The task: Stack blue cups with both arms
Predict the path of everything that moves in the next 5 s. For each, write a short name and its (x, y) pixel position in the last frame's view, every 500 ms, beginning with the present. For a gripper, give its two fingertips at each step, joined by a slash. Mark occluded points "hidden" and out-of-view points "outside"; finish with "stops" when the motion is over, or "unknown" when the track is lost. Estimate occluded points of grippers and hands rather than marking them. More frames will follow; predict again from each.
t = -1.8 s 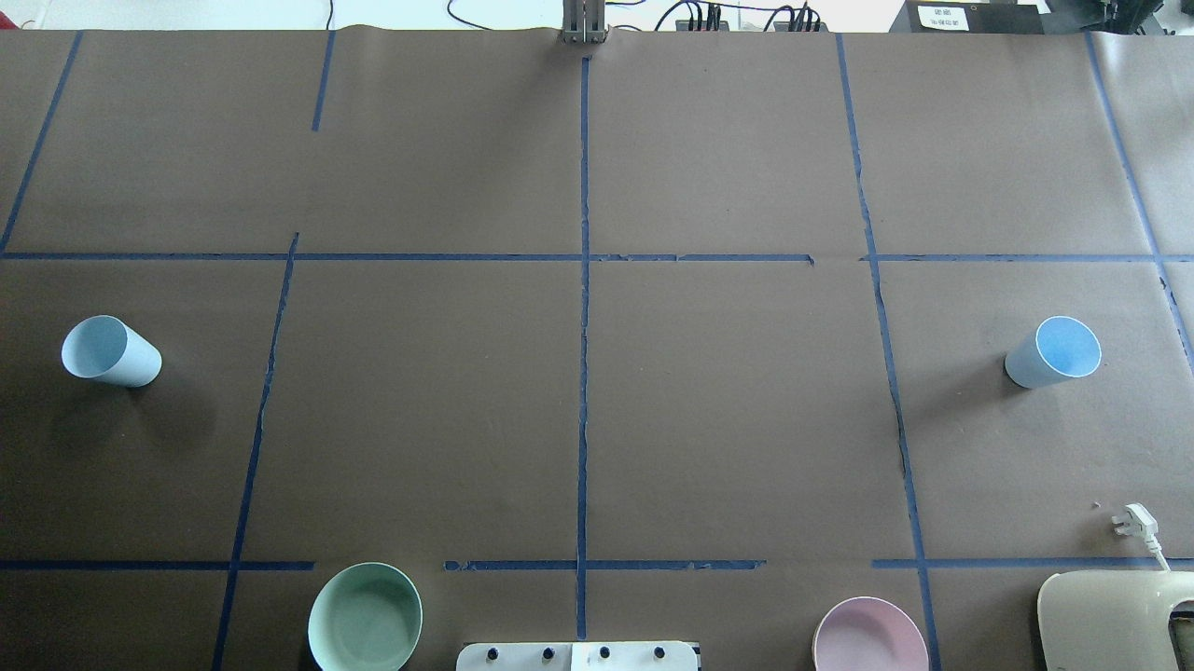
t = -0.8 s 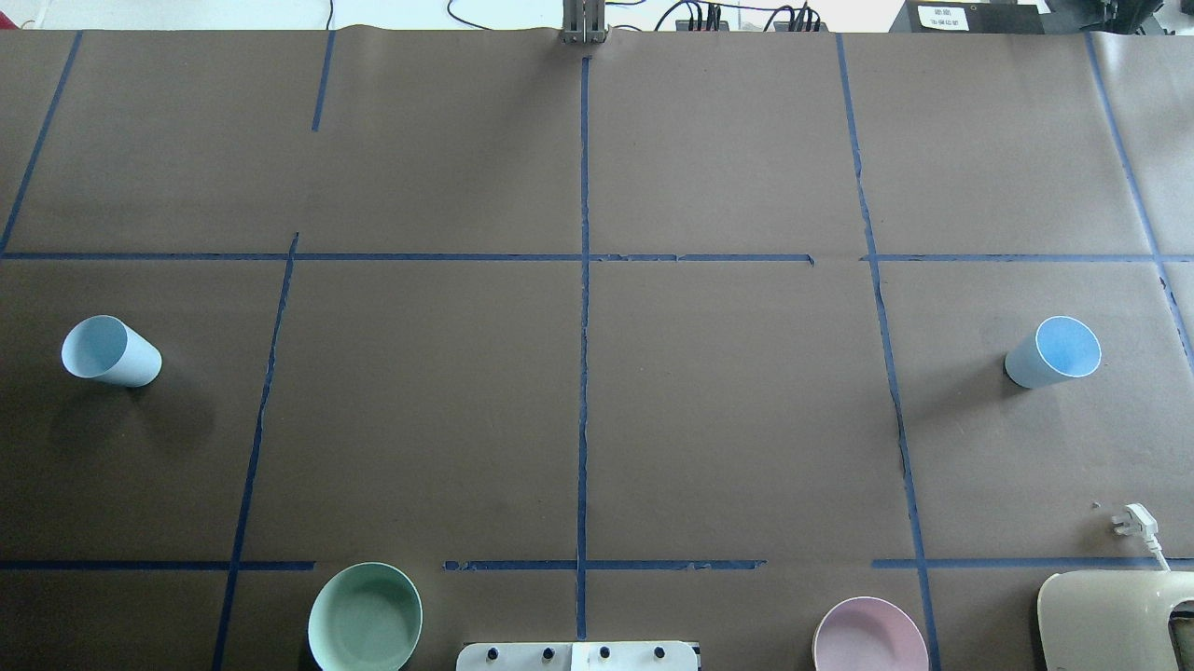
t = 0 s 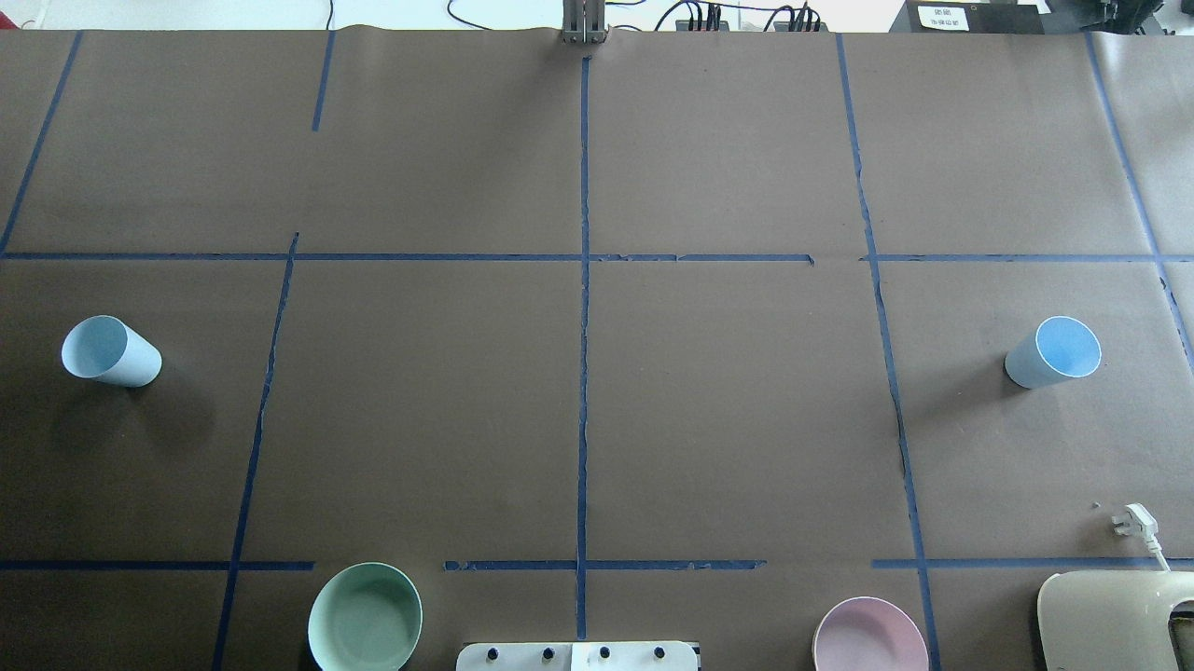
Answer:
pale blue cup: (112, 352) (112, 352) (112, 352) (121, 350) (161, 338) (201, 326) (337, 336) (476, 347) (553, 355) (562, 361) (571, 367)
robot's left gripper: outside outside/(40, 333) (13, 358)/(84, 360) (45, 366)/(89, 366) (100, 364)/(103, 364) (222, 317)/(224, 317) (394, 315)/(397, 315) (518, 358)/(521, 357) (544, 373)/(550, 372) (497, 358)/(565, 348) (280, 292)/(359, 300)

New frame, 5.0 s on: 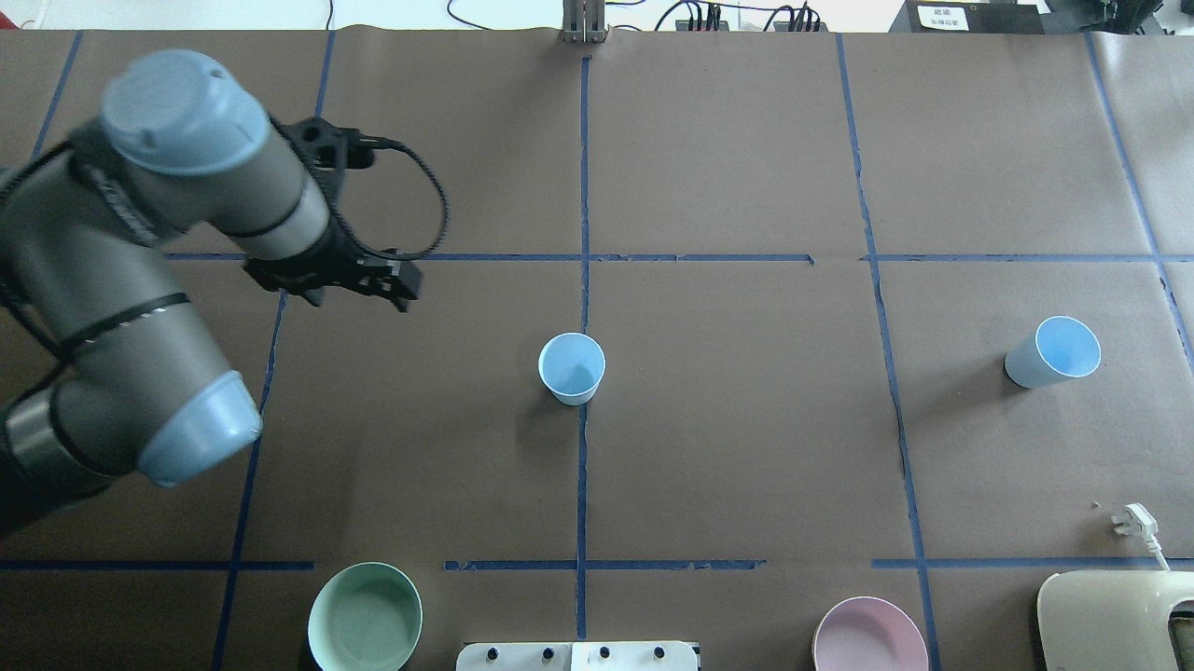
blue cup: (1054, 352) (1054, 352) (1054, 352) (1054, 352) (1054, 352) (1054, 352) (1040, 343) (948, 283) (871, 275) (668, 317) (567, 341)
robot's left gripper: (270, 290)/(349, 299) outside outside outside stops
robot's right gripper: outside outside outside (1106, 307)/(1173, 303) (1071, 329)/(1133, 325) (1057, 354)/(1111, 349) (1066, 350)/(1068, 350) (988, 295)/(991, 295) (793, 271)/(795, 272) (636, 326)/(639, 326) (594, 356)/(597, 357)

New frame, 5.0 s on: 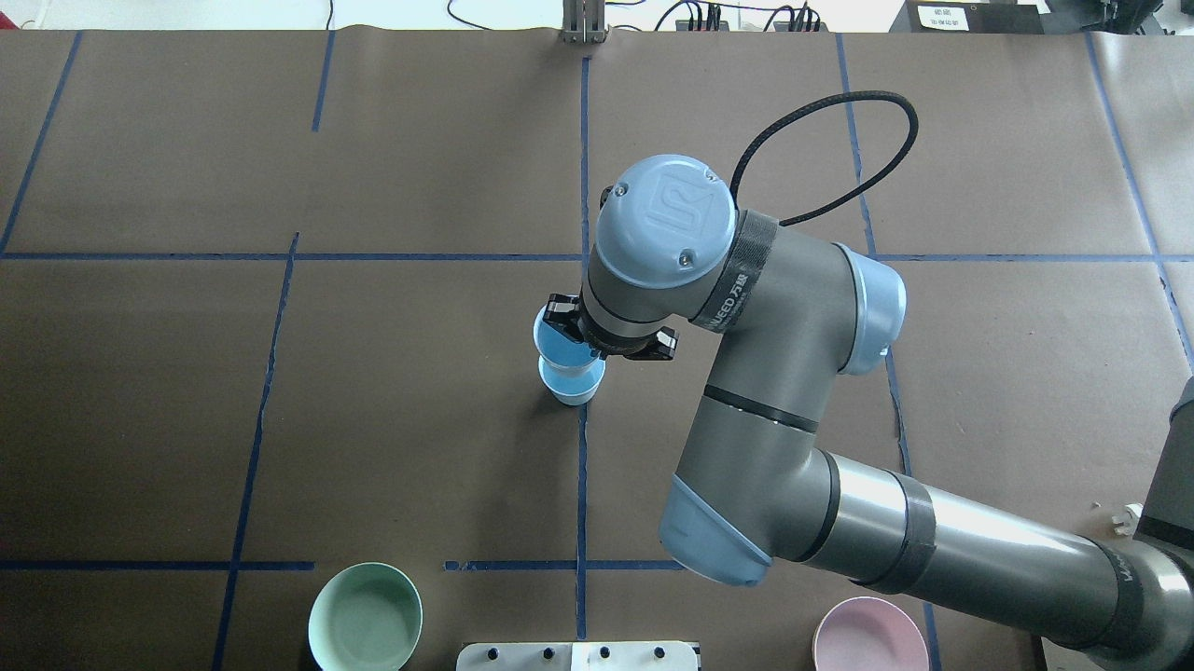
robot's right gripper: (594, 357)/(597, 357) (589, 371)/(614, 377) (631, 295)/(703, 307) (888, 194)/(960, 190) (1170, 237)/outside outside outside stops

